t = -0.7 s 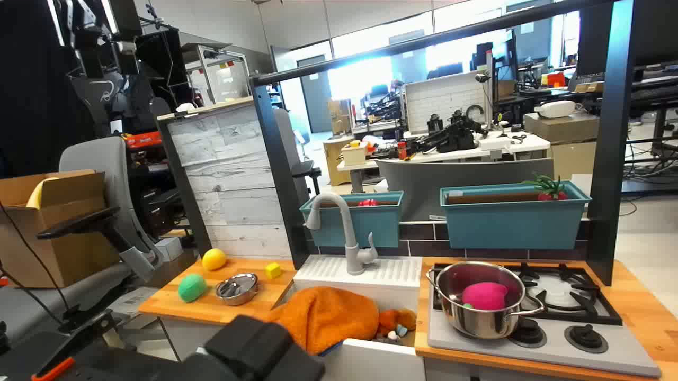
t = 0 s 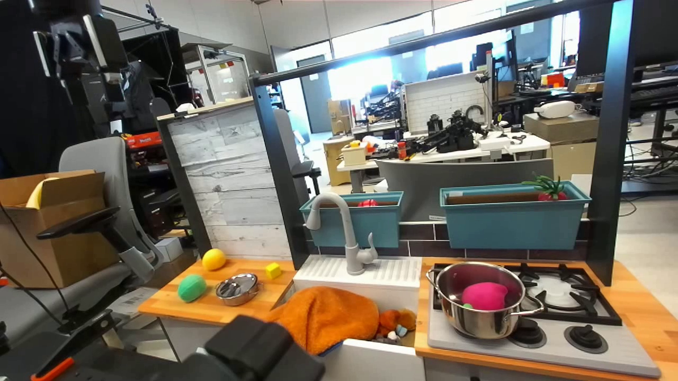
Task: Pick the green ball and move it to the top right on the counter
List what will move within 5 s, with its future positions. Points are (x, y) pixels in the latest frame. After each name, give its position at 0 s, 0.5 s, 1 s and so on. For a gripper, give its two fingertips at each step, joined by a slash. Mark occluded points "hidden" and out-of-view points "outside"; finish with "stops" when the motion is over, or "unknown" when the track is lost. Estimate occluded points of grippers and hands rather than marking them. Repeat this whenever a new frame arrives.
green ball: (192, 288) (192, 288) (192, 288) (192, 288) (192, 288) (192, 288) (193, 286) (208, 270) (246, 249) (270, 244) (266, 258)
gripper: (117, 101)/(84, 105) (124, 147)/(93, 153) (155, 198)/(128, 202) (181, 223)/(153, 229) (211, 256)/(183, 262) (209, 281)/(180, 286) (209, 290)/(190, 293) (212, 278)/(204, 279) (264, 247)/(256, 247) (282, 238)/(274, 239) (283, 235)/(264, 236)

